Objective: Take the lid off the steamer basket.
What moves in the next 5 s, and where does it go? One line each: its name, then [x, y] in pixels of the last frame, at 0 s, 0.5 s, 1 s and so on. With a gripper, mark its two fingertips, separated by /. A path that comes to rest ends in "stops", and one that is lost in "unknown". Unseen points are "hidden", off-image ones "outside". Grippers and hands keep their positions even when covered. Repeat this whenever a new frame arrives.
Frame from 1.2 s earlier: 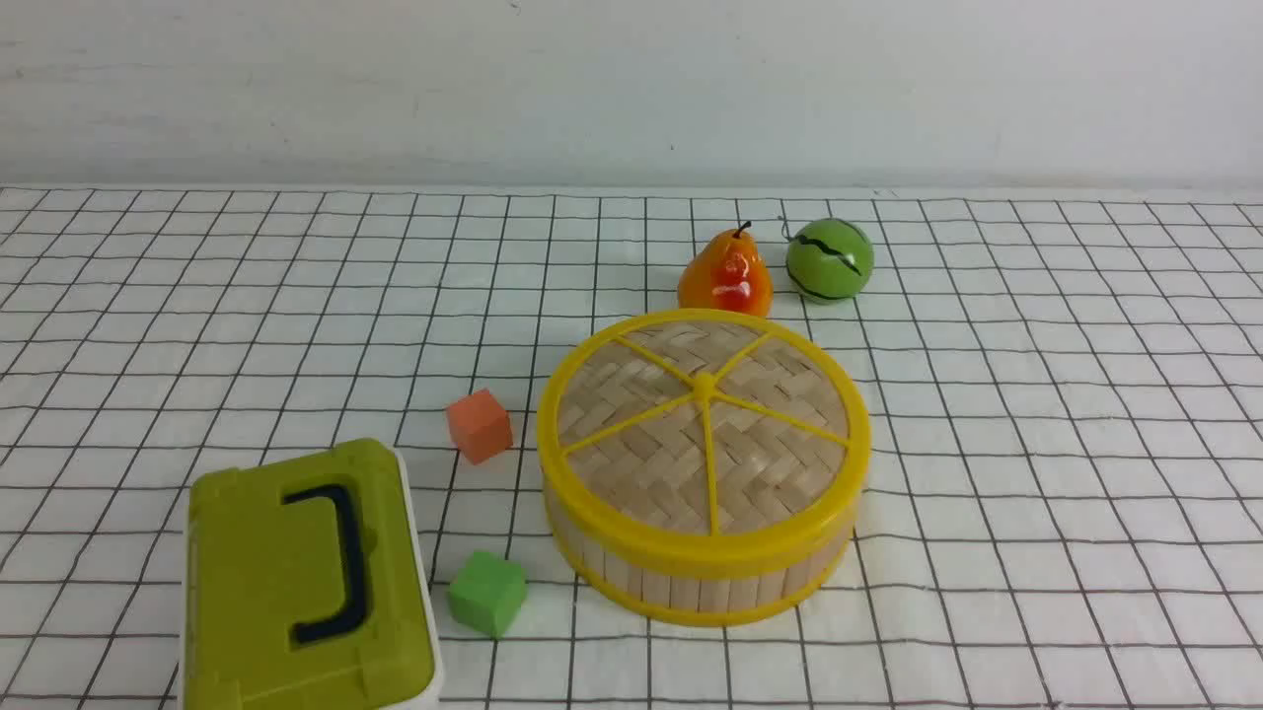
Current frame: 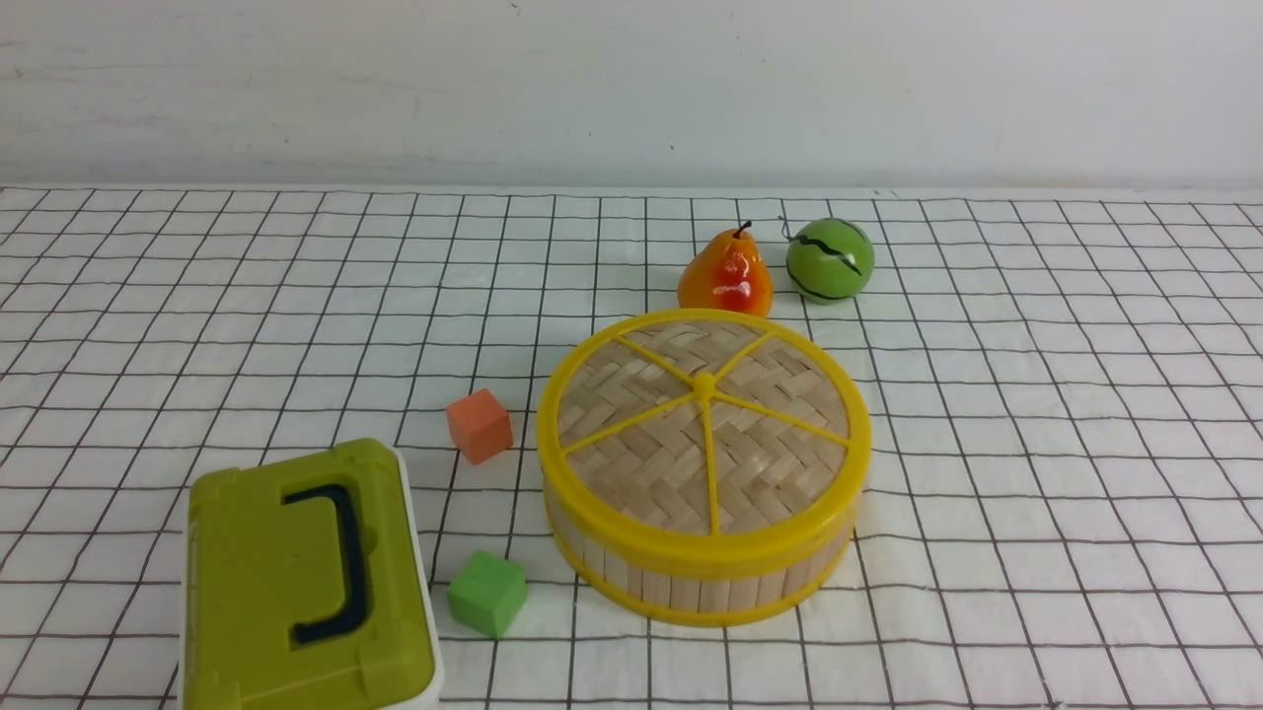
yellow-rimmed woven steamer lid: [705, 436] [705, 436] [705, 436] [705, 436] [705, 436] [705, 436] [705, 436] [767, 351] [993, 379] [1083, 465] [1052, 495]
robot's right gripper: outside outside outside outside [1194, 449]/[1195, 448] [811, 364]/[835, 347] [668, 382]/[720, 350] [710, 364]/[725, 355] [1088, 276]/[1108, 271] [1050, 432]/[1067, 429] [1028, 389]/[1079, 384]

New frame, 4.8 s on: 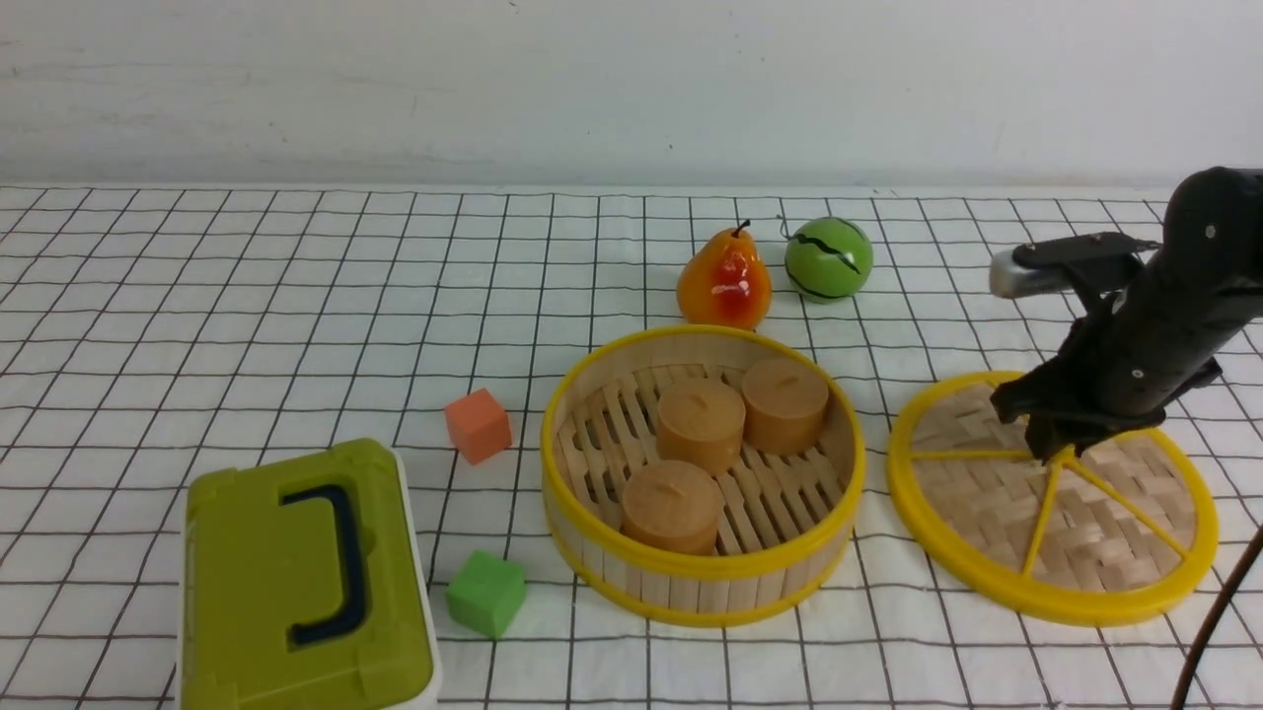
robot's right gripper: [1027, 443]/[1061, 439] [1140, 200]/[1158, 198] outside outside outside outside outside stops

